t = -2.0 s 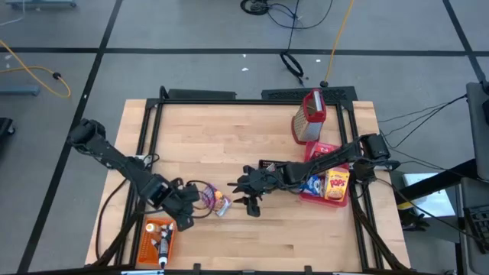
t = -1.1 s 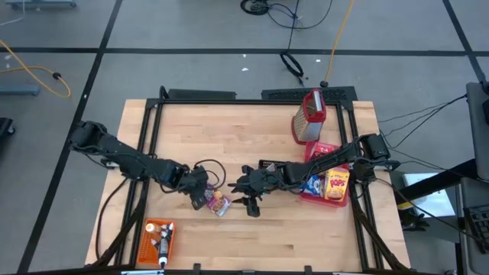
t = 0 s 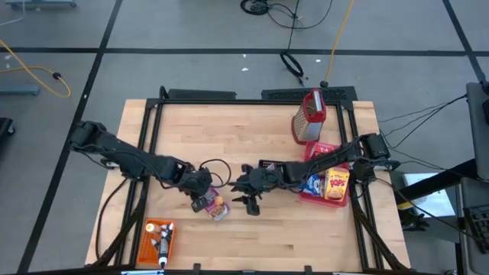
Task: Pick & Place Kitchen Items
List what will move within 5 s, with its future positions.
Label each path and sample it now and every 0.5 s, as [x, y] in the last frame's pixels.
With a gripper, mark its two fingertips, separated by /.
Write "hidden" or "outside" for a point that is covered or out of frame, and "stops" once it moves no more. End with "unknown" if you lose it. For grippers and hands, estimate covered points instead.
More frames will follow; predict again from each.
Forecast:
pink snack pouch: [214, 203] [219, 194] [221, 190] [223, 186] [224, 182] [225, 179] [237, 169] [255, 159] [296, 148] [307, 148] [312, 152]
robot's left gripper: [204, 194]/[204, 194] [211, 187]/[211, 187] [212, 182]/[212, 182] [216, 180]/[216, 180] [218, 179]/[218, 179] [216, 175]/[216, 175] [206, 157]/[206, 157] [203, 156]/[203, 156] [203, 157]/[203, 158] stops
robot's right gripper: [231, 199]/[231, 191] [227, 190]/[227, 181] [224, 185]/[225, 173] [222, 187]/[223, 175] [222, 182]/[223, 175] [223, 178]/[223, 177] [227, 175]/[227, 174] [255, 157]/[256, 156] [296, 145]/[297, 144] [306, 145]/[307, 144] [311, 149]/[312, 148]

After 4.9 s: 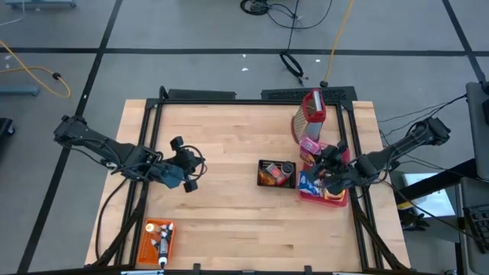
pink snack pouch: [310, 151] [318, 153] [316, 154] [314, 156] [314, 159] stops
robot's right gripper: [309, 148]/[310, 147] [317, 150]/[318, 149] [315, 153]/[317, 152] [311, 156]/[316, 151] [308, 160]/[315, 152] [307, 161]/[315, 150] [304, 163]/[309, 153] [306, 165]/[312, 155] [306, 168]/[311, 157] [309, 161]/[315, 150] [310, 163]/[313, 149]

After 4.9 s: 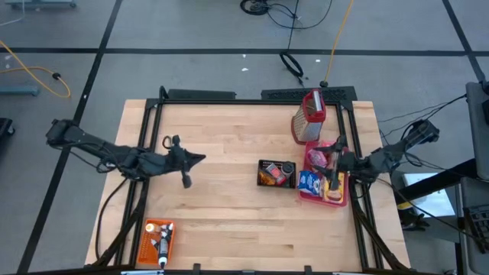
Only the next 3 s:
robot's left gripper: [207, 156]/[207, 156] [201, 154]/[201, 154] [201, 150]/[201, 150] stops
robot's right gripper: [310, 163]/[313, 149] [307, 168]/[310, 154] [306, 177]/[304, 163] [307, 174]/[303, 162] [312, 174]/[308, 162] stops

